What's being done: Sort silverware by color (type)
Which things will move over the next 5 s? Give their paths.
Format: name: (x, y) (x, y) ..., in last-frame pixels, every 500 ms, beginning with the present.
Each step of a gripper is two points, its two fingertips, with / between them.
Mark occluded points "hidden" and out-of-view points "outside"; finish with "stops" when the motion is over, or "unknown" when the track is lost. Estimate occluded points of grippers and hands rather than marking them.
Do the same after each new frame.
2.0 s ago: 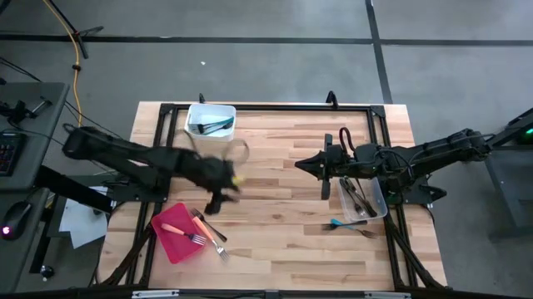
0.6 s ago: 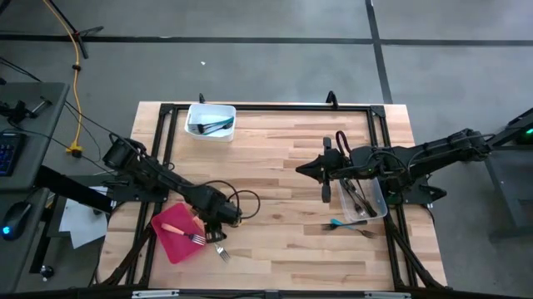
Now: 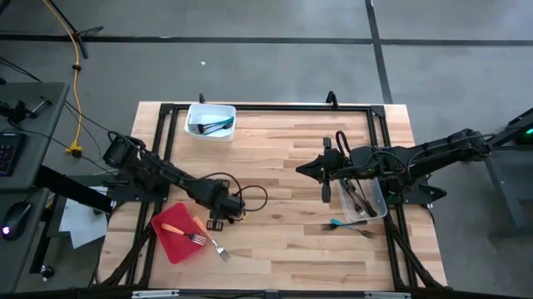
black fork: hidden (219, 205) (220, 205) (220, 205) (220, 205) (221, 204) (226, 199) (237, 170) (236, 159) (239, 156) (244, 156)
robot's left gripper: (223, 205)/(222, 212) (225, 194)/(222, 201) (218, 195)/(214, 202) (219, 199)/(215, 205) (217, 201)/(214, 206) (216, 203)/(216, 203) (219, 203)/(219, 203) (241, 172)/(241, 172) (236, 159)/(236, 159) (237, 155)/(237, 155) (246, 158)/(246, 158)
robot's right gripper: (296, 169)/(296, 169) (297, 170)/(297, 170) (297, 171)/(297, 171) (297, 171)/(297, 171) (298, 171)/(298, 171) (298, 171)/(298, 171) (298, 171)/(298, 171) (298, 171)/(298, 171) (287, 168)/(287, 168) (273, 157)/(273, 157) (273, 158)/(274, 154)

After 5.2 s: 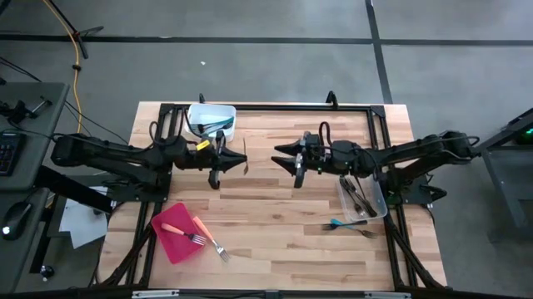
black fork: (246, 157) (253, 158) (261, 159) (268, 159) (268, 159) (268, 160) (275, 159) (288, 155) (300, 152) (305, 150) (305, 151)
robot's left gripper: (247, 158)/(247, 158) (247, 159)/(247, 159) (264, 162)/(264, 162) (269, 161)/(269, 161) (270, 161)/(270, 161) (269, 159)/(269, 162) (252, 154)/(252, 161) (230, 153)/(229, 156) stops
robot's right gripper: (272, 157)/(275, 149) (272, 163)/(273, 152) (263, 163)/(264, 153) (260, 161)/(261, 153) (264, 156)/(264, 155) (264, 156)/(264, 156) (276, 150)/(276, 150) (299, 146)/(299, 146) stops

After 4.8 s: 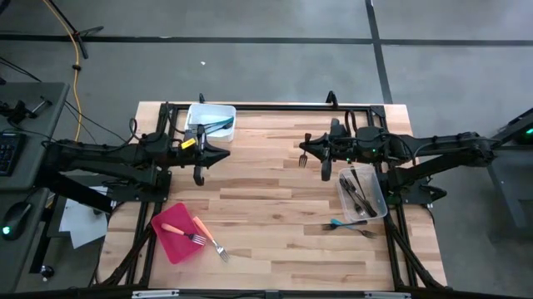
black fork: (305, 150) (305, 152) (305, 149) (305, 149) (311, 151) (340, 167) (357, 189) (356, 193) stops
robot's left gripper: (230, 153)/(230, 153) (230, 149)/(230, 149) (230, 146)/(230, 146) (229, 144)/(229, 144) (227, 141)/(227, 141) stops
robot's right gripper: (300, 145)/(300, 145) (300, 146)/(300, 146) (300, 143)/(300, 143) (300, 143)/(300, 143) (301, 146)/(301, 146) (342, 175)/(342, 175) (356, 178)/(356, 178) (354, 193)/(354, 193) (354, 195)/(355, 195) (356, 207)/(362, 203) (308, 187)/(311, 182)

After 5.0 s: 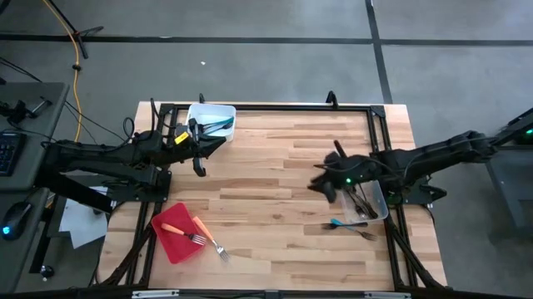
robot's left gripper: (226, 139)/(226, 139) (226, 138)/(226, 138) (226, 140)/(226, 140) (227, 141)/(227, 141) (227, 141)/(227, 141) (227, 141)/(227, 141) (227, 141)/(227, 141) (228, 145)/(228, 145) (240, 182)/(239, 189) (225, 220)/(223, 229) (212, 238)/(216, 245)
robot's right gripper: (308, 187)/(311, 182) (296, 150)/(298, 141) (297, 147)/(298, 140) (297, 143)/(297, 143) (297, 144)/(297, 144) (297, 144)/(297, 144) (297, 144)/(297, 144) (297, 144)/(297, 144) (297, 145)/(297, 145) (298, 146)/(298, 146) (299, 151)/(299, 151)

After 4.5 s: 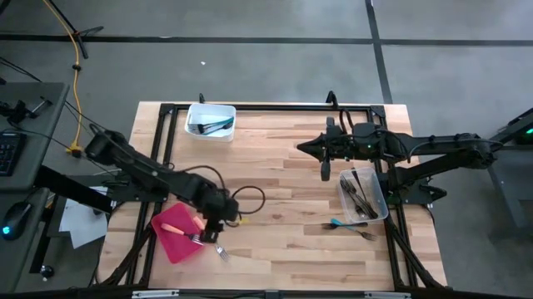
orange-handled fork: (211, 238) (211, 238) (211, 238) (211, 238) (211, 238) (211, 238) (211, 238) (212, 238) (215, 233) (230, 216) (241, 205)
robot's left gripper: (225, 220)/(223, 229) (212, 238)/(216, 245) (211, 238)/(216, 245) (208, 238)/(213, 245) (212, 230)/(217, 238) (207, 235)/(212, 242) (206, 236)/(210, 243) (204, 239)/(209, 246) (212, 229)/(216, 237) (224, 212)/(228, 218) (229, 199)/(232, 206)

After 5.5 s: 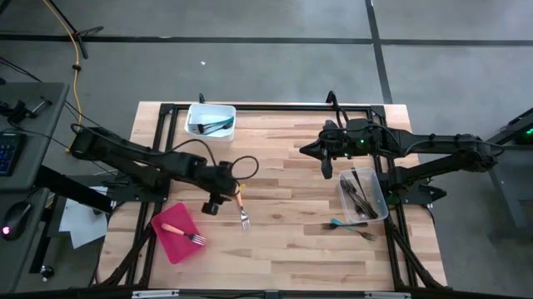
orange-handled fork: (242, 207) (242, 207) (242, 207) (241, 206) (237, 203) (236, 187) (238, 165) (238, 154) (238, 148) stops
robot's left gripper: (233, 191)/(230, 200) (240, 195)/(234, 203) (246, 204)/(239, 210) (244, 207)/(238, 212) (240, 209)/(240, 210) (240, 190)/(240, 190) (240, 164)/(240, 164) (239, 143)/(239, 143) stops
robot's right gripper: (300, 150)/(300, 150) (301, 151)/(301, 151) (301, 152)/(301, 152) (302, 152)/(302, 152) (302, 152)/(302, 152) (302, 153)/(302, 153) (296, 156)/(296, 156) (279, 146)/(279, 146) stops

